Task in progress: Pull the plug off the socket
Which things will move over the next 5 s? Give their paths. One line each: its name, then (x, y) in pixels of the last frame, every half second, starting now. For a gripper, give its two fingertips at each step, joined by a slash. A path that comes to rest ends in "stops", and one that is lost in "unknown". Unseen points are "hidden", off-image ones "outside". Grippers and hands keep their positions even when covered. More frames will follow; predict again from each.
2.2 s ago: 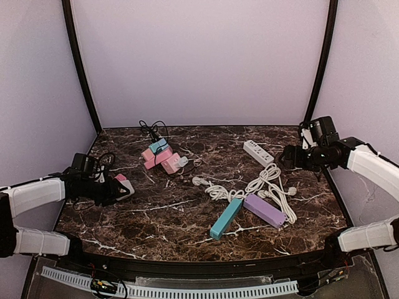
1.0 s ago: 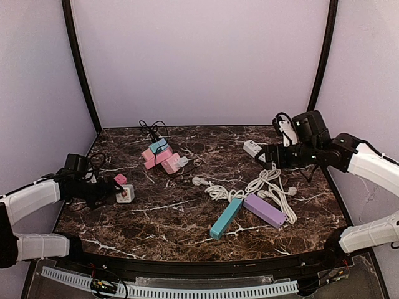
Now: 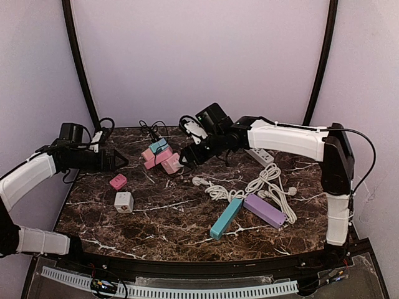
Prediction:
pink cube socket: (171, 163) (171, 163) (171, 163) (171, 166) (175, 175) (182, 188) (187, 195) (187, 195) (189, 194) (191, 193) (193, 191)
white charger plug: (182, 162) (182, 162) (182, 162) (181, 166) (183, 177) (192, 191) (196, 197) (197, 197) (198, 196) (200, 194) (201, 188)
pink triangular power strip: (158, 158) (158, 158) (158, 158) (159, 159) (165, 165) (174, 176) (179, 181) (180, 181) (181, 180) (183, 180) (183, 183)
blue adapter: (159, 146) (159, 146) (159, 146) (161, 148) (166, 153) (173, 164) (176, 170) stops
small salmon adapter: (148, 154) (148, 154) (148, 154) (149, 155) (153, 160) (159, 172) (162, 178) (163, 178) (164, 178) (167, 179) hidden
black plug with cable: (154, 134) (154, 134) (154, 134) (158, 135) (164, 140) (170, 150) (173, 155) (173, 155) (174, 154) (174, 155) (172, 159)
robot's left gripper: (113, 164)/(128, 162) (117, 167)/(130, 165) (119, 168)/(132, 165) (123, 174)/(135, 171) (136, 180)/(148, 174) (155, 194)/(168, 189) (164, 199)/(179, 196) (171, 195)/(185, 193) (174, 195)/(187, 193) (178, 193)/(189, 192) (181, 196)/(190, 193)
robot's right gripper: (180, 163)/(195, 154) (185, 171)/(195, 163) (193, 166)/(193, 166) (194, 165)/(194, 165) (192, 179)/(192, 179) (209, 194)/(209, 194) (211, 195)/(211, 195) (210, 194)/(210, 194) (210, 194)/(210, 194) (210, 193)/(210, 193) (209, 182)/(209, 182)

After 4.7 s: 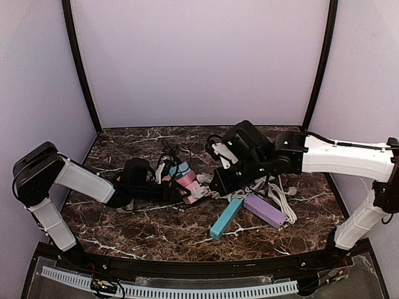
pink cube socket: (191, 192) (194, 190) (198, 195) (200, 199) (200, 199) (200, 199) (198, 199) (191, 197) (186, 196) (184, 196) (182, 197)
white charger plug: (201, 192) (201, 184) (207, 191) (213, 198) (212, 198) (212, 199) (211, 199) (203, 195) (197, 193) (193, 193) (191, 194)
pink triangular power strip: (183, 180) (183, 185) (183, 189) (183, 192) (183, 192) (183, 192) (181, 192) (174, 191) (171, 189) stops
blue adapter: (180, 170) (178, 174) (179, 176) (180, 178) (179, 179) (179, 179) (180, 178) (175, 178) (172, 178) (169, 179) (169, 179)
small salmon adapter: (167, 179) hidden hidden hidden (168, 189) (168, 189) (167, 189) (161, 185) (158, 182) stops
black plug with cable: (173, 156) (171, 162) (171, 164) (171, 165) (171, 166) (171, 166) (173, 165) (170, 164) (169, 164) (167, 166) (166, 168)
robot's left gripper: (180, 195)/(190, 193) (181, 196)/(190, 193) (182, 196)/(190, 193) (182, 193)/(191, 190) (158, 190)/(170, 188) (153, 179)/(159, 180) (154, 179)/(160, 178) (155, 185)/(166, 180) (158, 199)/(169, 193) (162, 207)/(174, 200) (170, 204)/(182, 195)
robot's right gripper: (210, 188)/(210, 188) (210, 182)/(210, 182) (209, 185)/(222, 181) (207, 188)/(225, 183) (208, 191)/(224, 181) (206, 204)/(219, 193) (208, 202)/(215, 196) (201, 195)/(209, 191) (195, 193)/(204, 191) (191, 190)/(199, 190) (190, 191)/(198, 190)

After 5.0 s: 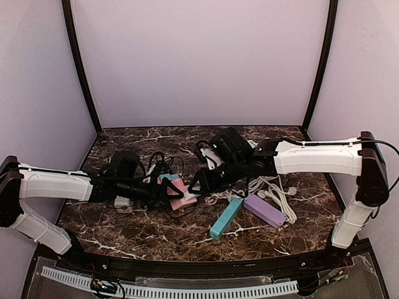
robot's left gripper: (170, 204)/(182, 195) (172, 203)/(183, 195) (172, 202)/(181, 196) (169, 202)/(179, 198) (168, 203)/(178, 198) (168, 203)/(178, 199) (167, 203)/(176, 200) (167, 202)/(176, 198) (168, 203)/(177, 201) (168, 202)/(178, 200) (170, 201)/(179, 199)
robot's right gripper: (190, 191)/(198, 191) (189, 193)/(198, 192) (189, 194)/(197, 193) (180, 199)/(198, 195) (184, 201)/(196, 198) (186, 200)/(194, 199) (185, 201)/(193, 200) (185, 201)/(194, 198) (186, 204)/(194, 201) (186, 201)/(195, 199) (187, 200)/(197, 197)

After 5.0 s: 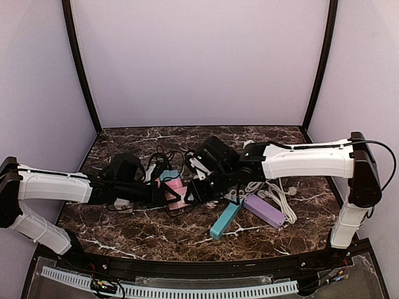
white charger plug: (190, 197) (192, 197) (191, 196) (192, 198) (192, 198) (191, 195) (194, 185) (231, 165) (233, 172) (234, 179) (234, 183)
robot's left gripper: (170, 201)/(179, 199) (171, 201)/(180, 199) (170, 201)/(179, 199) (171, 203)/(180, 200) (171, 205)/(180, 203) (169, 204)/(179, 202) (167, 203)/(176, 201) (167, 203)/(176, 200) (168, 202)/(177, 198) (169, 200)/(177, 195) (167, 198)/(175, 192)
robot's right gripper: (187, 200)/(197, 197) (189, 200)/(198, 198) (186, 200)/(196, 197) (188, 201)/(197, 198) (188, 204)/(197, 202) (187, 197)/(196, 195) (194, 185)/(205, 183) (230, 167)/(239, 165) (232, 173)/(241, 172) (232, 177)/(241, 176) (231, 177)/(249, 175)

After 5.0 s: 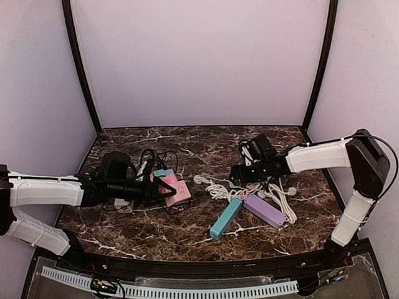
pink cube socket: (177, 193) (176, 192) (178, 191) (178, 191) (178, 192) (181, 191) (189, 191) (188, 194) stops
pink triangular power strip: (165, 185) (165, 184) (167, 185) (169, 186) (169, 186) (167, 190) (174, 189) (171, 193) (171, 194) (172, 196) (174, 196)
blue adapter: (163, 174) (162, 175) (164, 176) (165, 177) (165, 178) (169, 179) (173, 179) (169, 183) (169, 185) stops
small salmon adapter: (152, 178) (151, 177) hidden hidden hidden hidden (163, 183) (162, 186) hidden hidden hidden
black plug with cable: (160, 162) (159, 163) (161, 165) (162, 166) (163, 167) (168, 167) (174, 169) (171, 173) stops
robot's left gripper: (167, 198)/(175, 192) (168, 196)/(175, 188) (170, 198)/(178, 190) (172, 197)/(178, 189) (172, 199)/(179, 191) (164, 188)/(178, 180) (152, 187)/(165, 188) (164, 181)/(174, 186) (167, 186)/(177, 193) (167, 187)/(175, 197) (170, 190)/(176, 199)
robot's right gripper: (230, 178)/(249, 176) (221, 167)/(239, 163) (187, 200)/(204, 193) (177, 201)/(194, 195) (177, 199)/(189, 195) (181, 197)/(194, 193) (189, 195)/(202, 192) stops

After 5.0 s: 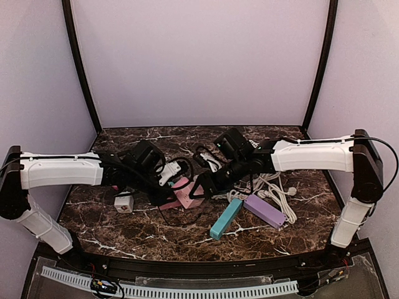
robot's left gripper: (170, 191)/(176, 200) (170, 191)/(175, 197) (173, 193)/(178, 198) (175, 196)/(180, 199) (173, 197)/(179, 200) (172, 199)/(178, 201) (171, 199)/(176, 202) (170, 197)/(176, 201) (170, 196)/(176, 199) (173, 195)/(178, 199) (173, 196)/(178, 199)
robot's right gripper: (191, 197)/(201, 195) (192, 196)/(202, 194) (192, 189)/(209, 187) (193, 192)/(213, 189) (190, 195)/(208, 193) (188, 197)/(201, 195) (189, 198)/(200, 196) (189, 197)/(201, 196) (188, 196)/(201, 194) (192, 195)/(204, 193) (195, 197)/(206, 196)

